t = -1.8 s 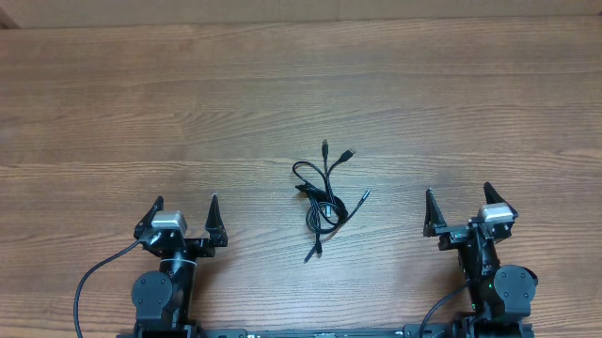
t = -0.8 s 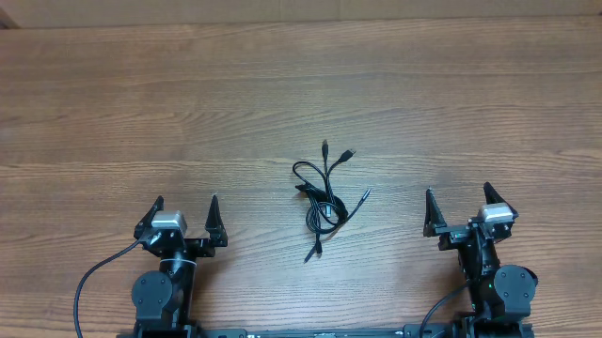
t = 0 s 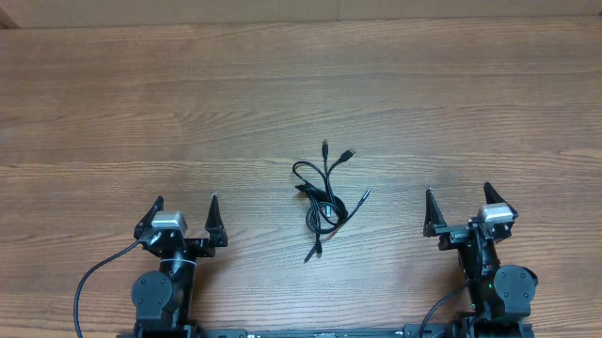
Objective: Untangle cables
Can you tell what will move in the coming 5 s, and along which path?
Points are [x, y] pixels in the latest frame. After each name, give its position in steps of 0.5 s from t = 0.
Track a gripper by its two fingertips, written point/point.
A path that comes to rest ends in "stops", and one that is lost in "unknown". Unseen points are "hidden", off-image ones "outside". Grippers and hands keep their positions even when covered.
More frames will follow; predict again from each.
robot's left gripper: [165, 198]/[214, 197] [165, 198]/[214, 197] [165, 198]/[214, 197] [165, 199]/[214, 198] [156, 203]/[209, 203] [153, 196]/[207, 196] [161, 177]/[213, 178] [178, 170]/[228, 175] [186, 175]/[235, 182] [199, 177]/[246, 187] [240, 183]/[284, 194]

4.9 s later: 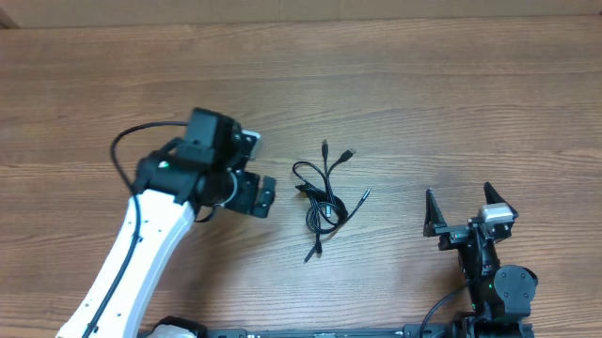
tangled black cable bundle: [326, 199] [326, 199] [326, 199] [326, 199] [326, 199] [326, 199] [326, 199] [326, 199] [324, 197] [333, 187] [353, 166]
robot's left gripper: [230, 186]/[275, 198] [261, 180]/[304, 183] [278, 202]/[311, 186] [292, 207]/[319, 177] [293, 202]/[314, 173] [296, 199]/[314, 174] [296, 194]/[311, 174] [300, 193]/[313, 177] [305, 184]/[306, 184] [320, 170]/[320, 170] [340, 152]/[340, 152]
robot's right gripper: [432, 191]/[484, 185] [431, 191]/[483, 185] [431, 191]/[479, 186] [431, 190]/[479, 186] [431, 190]/[479, 186] [431, 190]/[478, 186] [431, 190]/[479, 186] [431, 190]/[479, 186] [431, 190]/[479, 186] [432, 190]/[477, 187] [426, 195]/[465, 195]

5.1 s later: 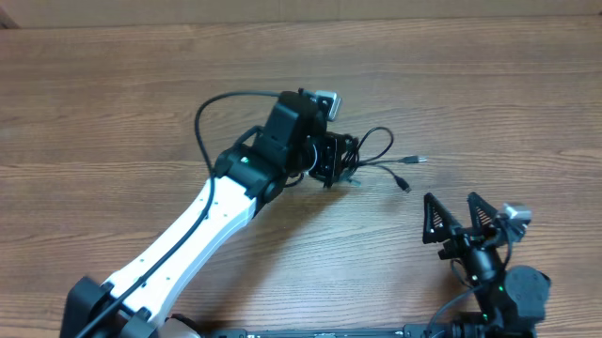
tangled black cable bundle: [357, 161] [374, 163] [389, 165] [393, 168] [392, 156] [390, 153] [400, 146] [412, 153] [423, 153] [433, 151] [444, 154]
robot's left gripper: [344, 145]/[344, 145] [364, 139]/[365, 139] [376, 149]/[376, 149] [379, 150]/[379, 150] [368, 133]/[369, 133] [370, 133]/[370, 133] [376, 126]/[376, 126] [393, 132]/[393, 132] [402, 132]/[402, 132] [409, 129]/[409, 129] [423, 137]/[423, 136]
robot's right gripper: [430, 195]/[469, 194] [440, 190]/[482, 191] [417, 185]/[453, 178] [410, 193]/[444, 180] [425, 185]/[463, 184] [430, 184]/[470, 186] [428, 188]/[471, 188] [427, 193]/[472, 189] [434, 181]/[478, 190] [424, 174]/[464, 182] [423, 172]/[446, 178]

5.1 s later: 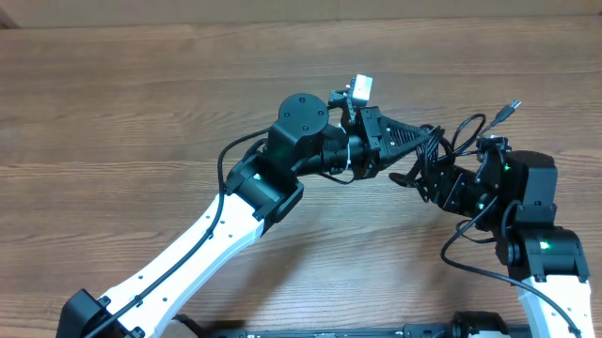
tangled black cable bundle: [446, 155] [442, 169] [440, 169] [440, 162] [448, 150] [451, 146] [449, 145] [448, 144] [443, 147] [442, 157] [438, 165]
robot's left gripper: [426, 136]/[426, 136] [431, 150]/[432, 149] [422, 144]/[422, 144] [367, 139]/[394, 122] [385, 167]/[415, 195] [390, 151]/[415, 174] [401, 159]/[421, 178] [413, 160]/[422, 168] [418, 162]/[418, 162] [441, 173]/[441, 173] [417, 160]/[417, 161]
robot's right gripper: [426, 172]/[445, 178] [437, 177]/[446, 180] [441, 179]/[442, 179] [445, 180]/[445, 180] [443, 180]/[443, 180] [431, 175]/[431, 175] [429, 175]/[429, 175] [427, 173]/[427, 173] [423, 169]/[430, 176] [428, 170]/[435, 176] [433, 174]/[433, 174]

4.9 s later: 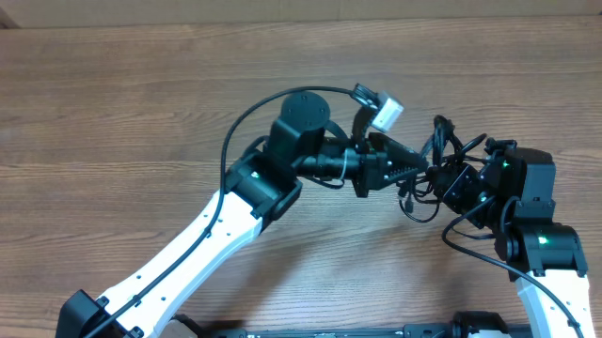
tangled black cable bundle: [438, 167] [435, 159] [428, 150] [407, 150] [399, 156] [396, 173] [388, 187] [384, 192] [374, 202] [359, 216] [356, 222]
robot's left gripper: [426, 165]/[426, 165] [365, 145]/[393, 158] [357, 142]/[388, 155] [346, 148]/[379, 164] [340, 157]/[366, 178] [349, 165]/[366, 200] [362, 135]/[375, 185] [378, 150]/[379, 195] [358, 142]/[365, 186] [353, 146]/[362, 190] [359, 151]/[366, 200]
robot's right gripper: [433, 174]/[433, 174] [436, 175]/[436, 175] [429, 171]/[429, 171] [414, 170]/[414, 170] [406, 177]/[406, 177] [416, 192]/[416, 192] [408, 195]/[408, 194] [406, 192]/[406, 192] [398, 195]/[398, 194] [382, 205]/[382, 204] [382, 204]/[382, 204]

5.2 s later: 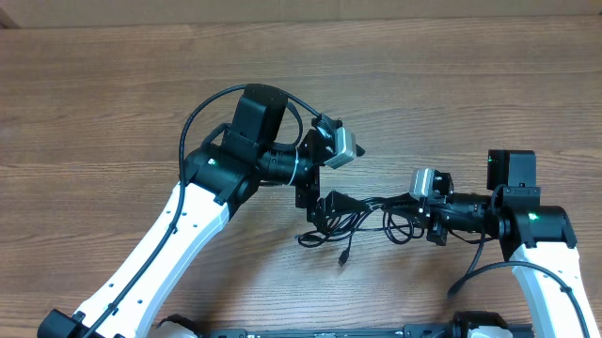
tangled black cable bundle: [357, 223] [355, 220] [356, 212] [360, 196] [359, 184] [348, 188] [348, 195] [356, 212] [358, 207] [331, 180] [320, 191]
robot's left gripper: [363, 156]/[367, 207] [354, 162]/[361, 208] [352, 166]/[357, 194] [361, 180]/[361, 181] [340, 163]/[341, 164] [339, 176]/[339, 177] [344, 191]/[344, 191] [356, 211]/[356, 212] [360, 207]/[360, 208] [313, 170]/[314, 171] [296, 160]/[297, 161]
robot's right gripper: [384, 204]/[384, 204] [383, 202]/[383, 202] [381, 203]/[381, 203] [379, 215]/[382, 189] [379, 202]/[400, 163] [396, 177]/[433, 166] [394, 175]/[430, 167] [392, 173]/[426, 165] [412, 176]/[454, 180] stops

